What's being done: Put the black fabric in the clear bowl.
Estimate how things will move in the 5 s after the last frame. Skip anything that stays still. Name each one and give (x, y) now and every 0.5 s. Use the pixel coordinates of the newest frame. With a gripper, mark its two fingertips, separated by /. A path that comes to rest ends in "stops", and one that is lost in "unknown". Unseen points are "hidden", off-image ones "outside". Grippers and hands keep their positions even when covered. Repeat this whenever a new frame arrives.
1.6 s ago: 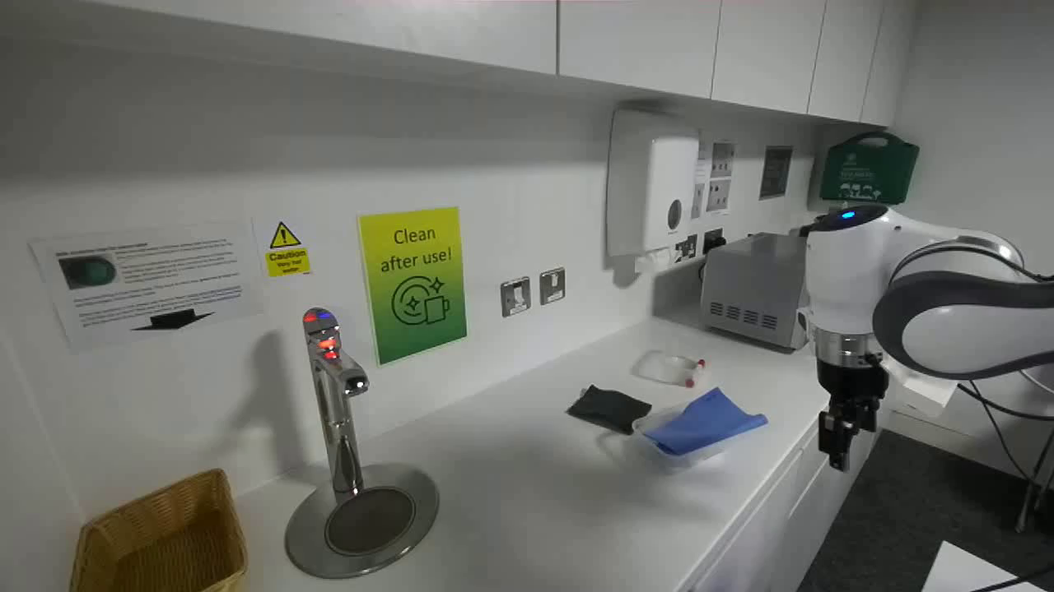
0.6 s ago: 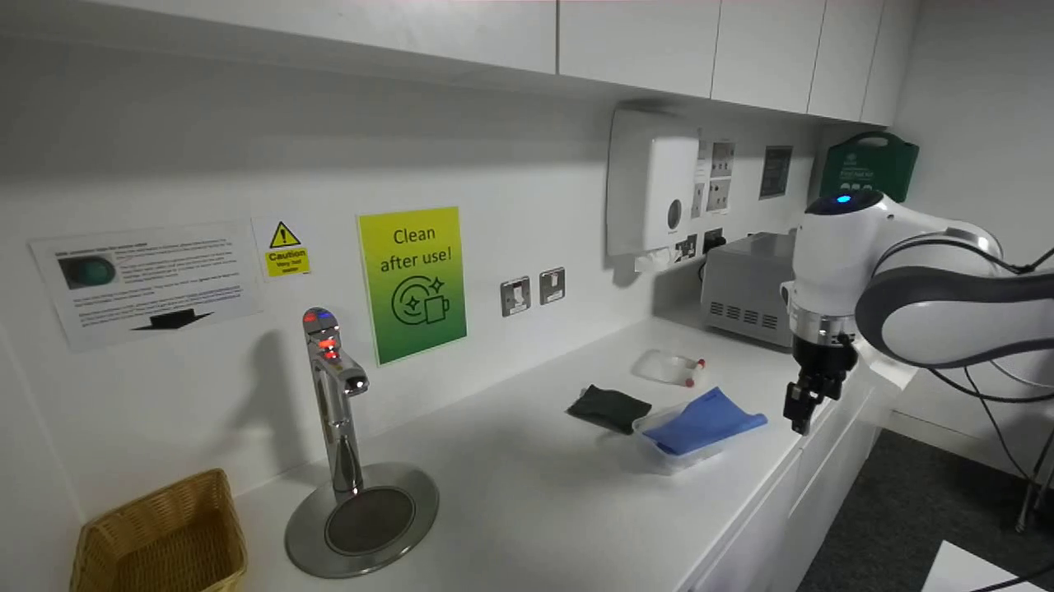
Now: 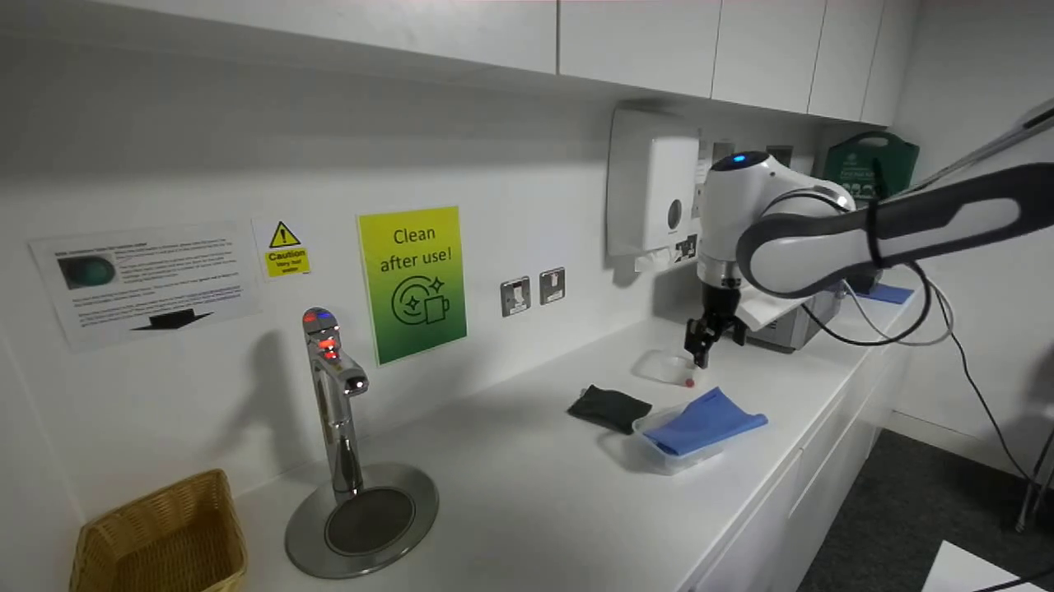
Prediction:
gripper: (737, 343)/(702, 365) (714, 341)/(679, 364) (714, 339)/(680, 362) (714, 339)/(680, 362) (712, 344)/(679, 368) (703, 342)/(673, 370) (675, 341)/(647, 370) (647, 350)/(621, 379) (632, 356)/(607, 388) (627, 361)/(603, 392) (622, 366)/(597, 398)

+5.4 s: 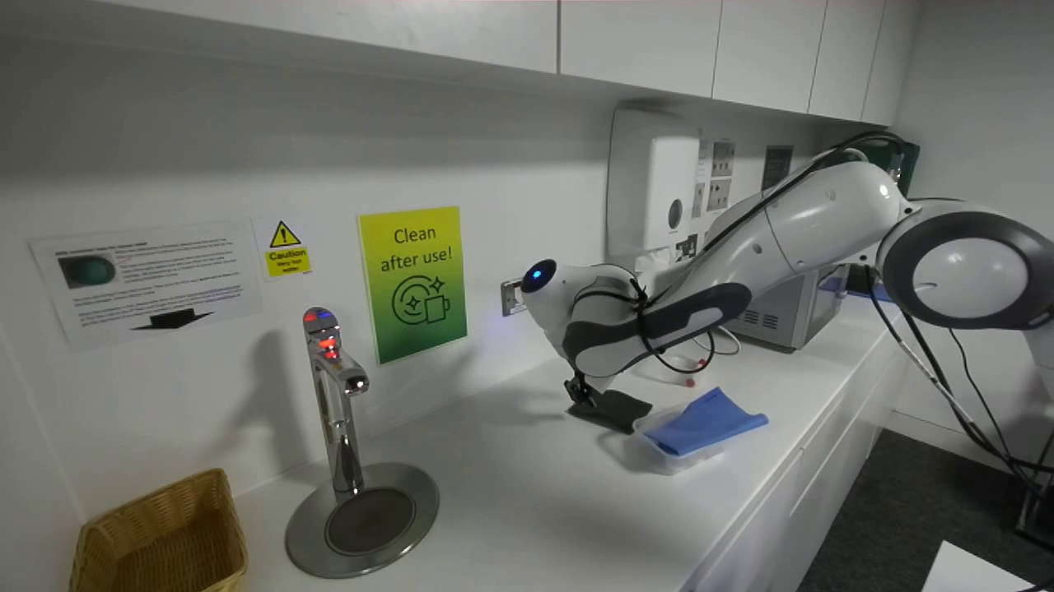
black fabric: (609, 408) (609, 408) (609, 408) (610, 408) (614, 407) (620, 402) (621, 401) (622, 400) (624, 398) (629, 391) (631, 390)
gripper: (618, 371)/(594, 403) (618, 378)/(595, 410) (618, 379)/(595, 411) (618, 384)/(596, 417) (623, 382)/(600, 414) (633, 378)/(611, 411) (631, 378)/(611, 412) (632, 378)/(617, 413) (639, 374)/(624, 408) (641, 380)/(634, 395) (638, 386)/(637, 387)

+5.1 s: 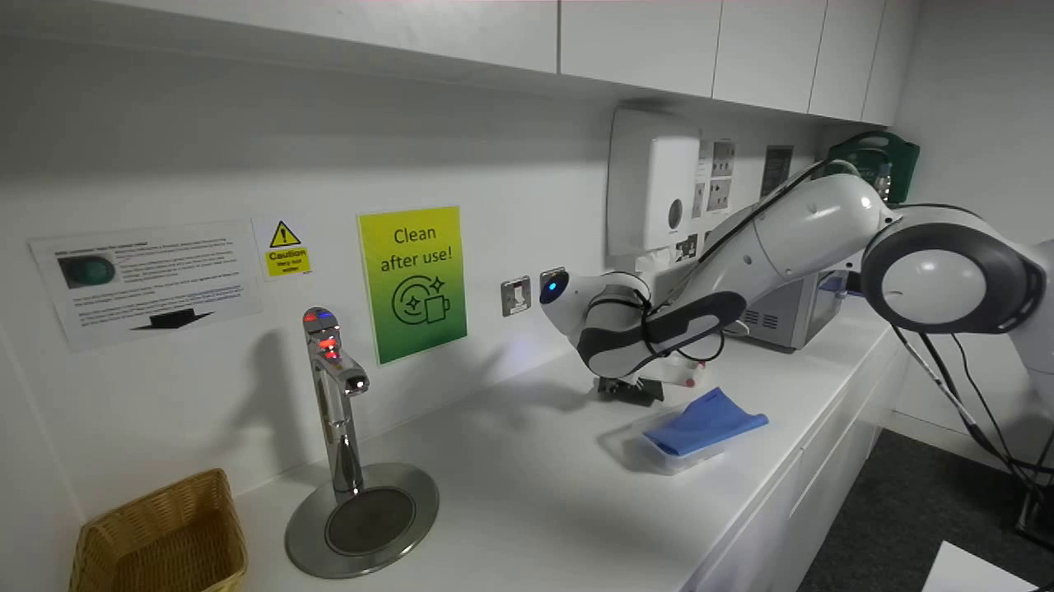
black fabric: (631, 390) (625, 376) (612, 343) (601, 343) (611, 355) (636, 354) (651, 357) (663, 359) (674, 360) (690, 359) (707, 359)
gripper: (638, 386)/(637, 386) (634, 370)/(634, 371) (625, 332)/(624, 332) (612, 338)/(611, 339) (632, 345)/(632, 345) (662, 342)/(661, 342) (676, 348)/(676, 348) (692, 347)/(691, 348) (687, 355)/(687, 355) (701, 358)/(700, 358) (731, 347)/(731, 348)

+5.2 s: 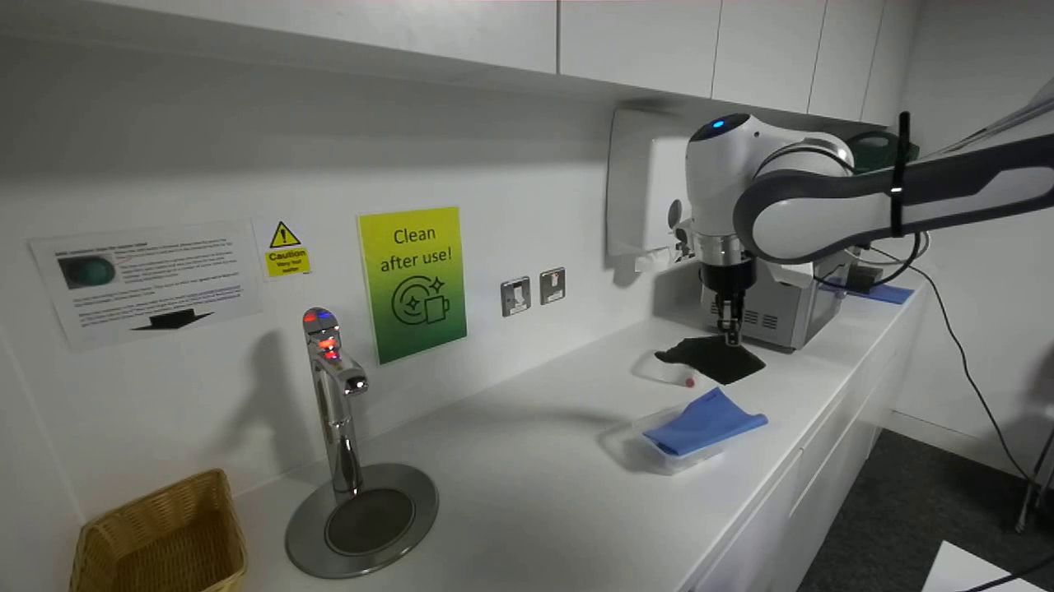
black fabric: (713, 359) (710, 365) (716, 374) (722, 383) (726, 388) (721, 391) (710, 391) (701, 389) (695, 388) (690, 387) (685, 385)
gripper: (733, 342)/(733, 342) (728, 345)/(728, 345) (733, 367)/(733, 368) (740, 378)/(740, 379) (739, 366)/(740, 366) (732, 371)/(733, 372) (722, 372)/(722, 372) (706, 366)/(706, 367) stops

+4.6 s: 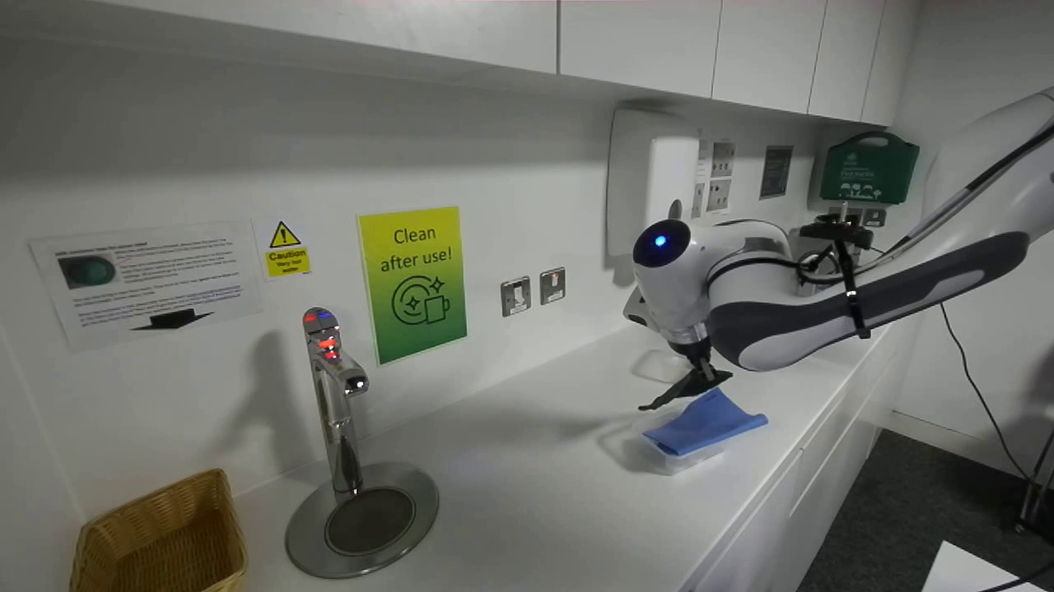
black fabric: (688, 386) (685, 385) (685, 387) (690, 388) (697, 390) (704, 394) (707, 399) (706, 405) (707, 415) (710, 428) (711, 434)
gripper: (701, 368)/(701, 369) (698, 368)/(698, 368) (696, 371)/(696, 371) (703, 370)/(703, 371) (711, 370)/(711, 370) (717, 373)/(717, 374) (720, 379)/(720, 379) (719, 389)/(719, 389) (719, 389)/(719, 389) (715, 379)/(723, 399) (709, 365)/(726, 408)

